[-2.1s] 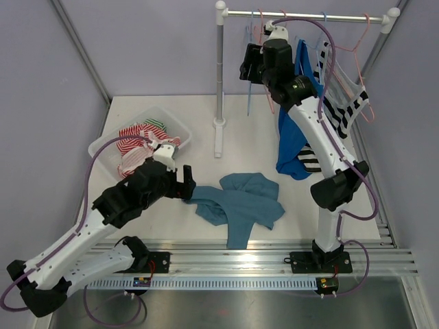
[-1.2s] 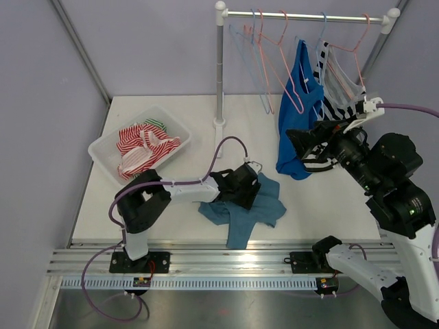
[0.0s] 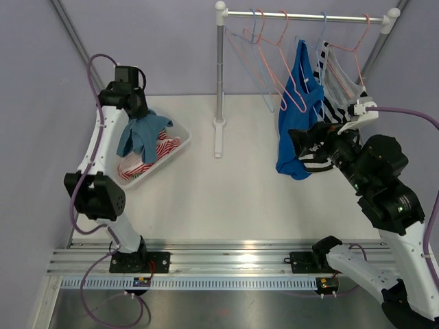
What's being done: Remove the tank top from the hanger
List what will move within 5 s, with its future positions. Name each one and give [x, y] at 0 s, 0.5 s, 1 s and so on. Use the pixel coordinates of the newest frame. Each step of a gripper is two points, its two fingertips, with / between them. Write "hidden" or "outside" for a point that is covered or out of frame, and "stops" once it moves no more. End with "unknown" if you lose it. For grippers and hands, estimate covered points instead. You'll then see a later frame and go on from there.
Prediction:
teal tank top: [144, 134] [152, 145] [149, 142] stops
bright blue tank top: [298, 120] [298, 120] [298, 120] [297, 120] [298, 118] [302, 116] [309, 137] [305, 159] [298, 166] [283, 167] [230, 170]
light blue hanger: [312, 67] [312, 67] [312, 67] [311, 67] [312, 68] [318, 70] [325, 114] [320, 148] [310, 158] [296, 160] [269, 148]
robot's left gripper: [142, 115]/[142, 115] [153, 144]/[161, 143] [132, 118]/[156, 112] [133, 142]/[159, 139] [137, 142]/[162, 140] [141, 143]/[165, 142] [173, 132]/[197, 138] [262, 113]/[284, 132] [273, 112]/[282, 118] [237, 107]/[237, 107] [176, 99]/[176, 99]
robot's right gripper: [290, 129]/[317, 124] [283, 106]/[311, 106] [316, 64]/[339, 67] [308, 72]/[317, 72] [311, 72]/[311, 72] [321, 70]/[321, 70] [328, 116]/[328, 116] [323, 154]/[323, 154] [318, 164]/[318, 164] [303, 172]/[303, 172] [285, 168]/[285, 168]

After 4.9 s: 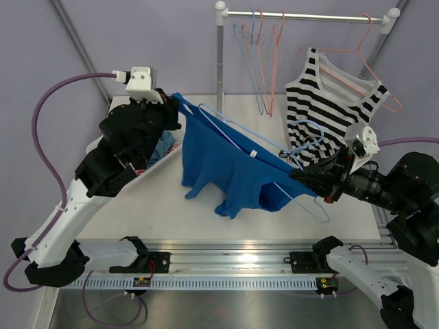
bright blue tank top: [232, 164] [218, 207] [211, 217] [211, 219] [211, 219] [211, 219] [211, 219] [211, 219] [212, 219] [201, 199] [164, 138]
light blue hanger: [271, 154] [253, 105] [275, 73] [264, 76] [255, 62] [249, 61] [246, 62] [250, 61] stops
robot's left gripper: [176, 97]/[176, 97] [206, 151]/[206, 151] [194, 173]/[213, 183] [153, 169]/[180, 177] [158, 174]/[183, 182] [160, 173]/[185, 182] [162, 173]/[187, 181] [186, 182]/[209, 191] [202, 207]/[222, 218] [208, 201]/[210, 202] [160, 122]/[162, 122]
robot's right gripper: [291, 171]/[291, 171] [260, 126]/[260, 126] [284, 86]/[284, 86] [263, 93]/[263, 93] [253, 62]/[253, 62] [248, 63]/[248, 63] [240, 65]/[257, 64] [260, 78]/[287, 72] [268, 148]/[289, 136] [270, 151]/[290, 138] [277, 147]/[299, 135]

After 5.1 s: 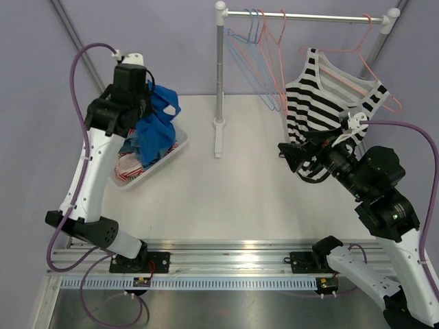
bright blue tank top: [154, 121] [146, 132] [152, 140] stops
black-and-white striped tank top: [328, 115] [328, 115] [328, 115] [328, 115] [328, 115] [326, 115] [324, 114] [321, 112] [319, 113] [319, 112] [319, 123]
pink hanger: [354, 67] [354, 67] [354, 67] [354, 67] [354, 67] [353, 67] [350, 68] [346, 68] [342, 68] [343, 70] [344, 89]
robot's left gripper: [142, 105]/[144, 105] [141, 122]/[143, 122] [145, 145]/[147, 145] [132, 134]/[153, 131] [118, 126]/[145, 119] [140, 148]/[166, 145] [141, 148]/[167, 146] stops
robot's right gripper: [280, 143]/[303, 133] [276, 139]/[299, 131] [290, 93]/[319, 93] [322, 81]/[351, 86] [353, 71]/[385, 73] [348, 80]/[376, 75] [347, 68]/[364, 62] [346, 72]/[351, 71] [340, 74]/[340, 74] [344, 61]/[344, 61] [340, 95]/[340, 95]

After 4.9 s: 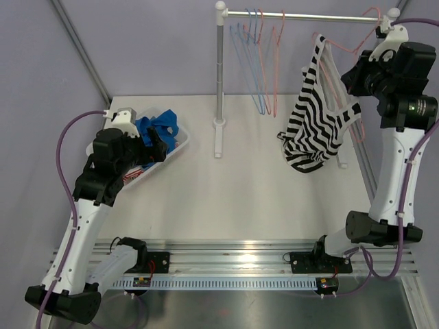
black-and-white striped tank top: [320, 112] [317, 154] [309, 178] [298, 182] [282, 177] [253, 181] [243, 197] [244, 208] stops
pink hanger: [345, 73] [342, 135] [326, 161] [312, 168] [289, 171] [268, 160] [272, 121] [302, 95] [313, 84] [301, 60] [285, 63]
robot's left gripper: [142, 147]/[167, 145] [172, 131]/[198, 134] [257, 115]/[280, 135] [270, 118]/[283, 129] [246, 128]/[246, 128] [186, 130]/[186, 130] [217, 174]/[217, 174] [197, 170]/[216, 176] [160, 167]/[187, 175] [155, 174]/[181, 184] [155, 173]/[181, 183]
robot's right gripper: [344, 77]/[344, 77] [341, 137]/[341, 137] [325, 164]/[325, 164] [319, 170]/[319, 170] [304, 172]/[304, 172] [279, 175]/[279, 175] [250, 134]/[250, 134] [325, 116]/[325, 116] [307, 88]/[307, 88] [298, 63]/[298, 63] [279, 68]/[279, 68]

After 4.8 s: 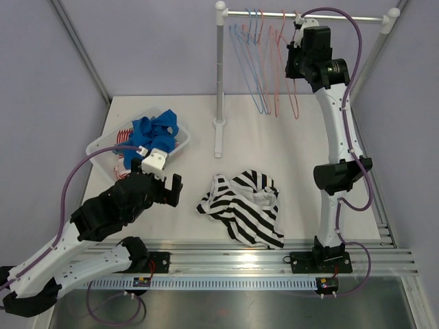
black-and-white striped tank top: [244, 208] [244, 208] [244, 208] [244, 208] [249, 206] [231, 182] [185, 146] [149, 128] [143, 140] stops
pink hanger: [289, 63] [277, 62] [276, 62] [274, 62] [271, 62] [271, 62] [273, 62] stops
robot's left gripper: [156, 173]/[182, 184] [156, 172]/[182, 182] [158, 172]/[184, 180] [206, 181]/[229, 190] [230, 204]/[249, 216] [226, 194]/[227, 194] [165, 132]/[166, 132] [137, 131]/[137, 131] [136, 148]/[138, 148] [115, 133]/[138, 122] [101, 155]/[131, 148]
robot's right gripper: [287, 70]/[287, 70] [273, 67]/[274, 67] [274, 68]/[296, 64] [301, 104]/[330, 101] [285, 143]/[308, 137] [289, 147]/[311, 138] [285, 146]/[307, 137] [279, 142]/[299, 133] [277, 145]/[297, 135] [285, 141]/[308, 135] [307, 143]/[335, 145]

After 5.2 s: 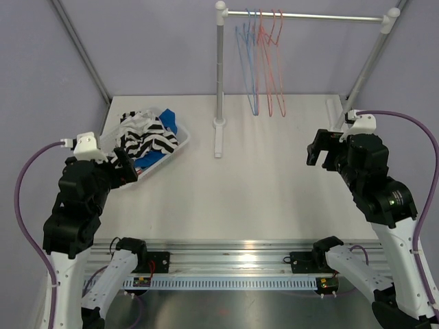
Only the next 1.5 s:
robot's left gripper: [102, 166]/[132, 160] [104, 181]/[134, 177] stops
robot's right gripper: [310, 147]/[339, 149] [325, 160]/[356, 163] [326, 164]/[357, 166] [325, 164]/[355, 166]

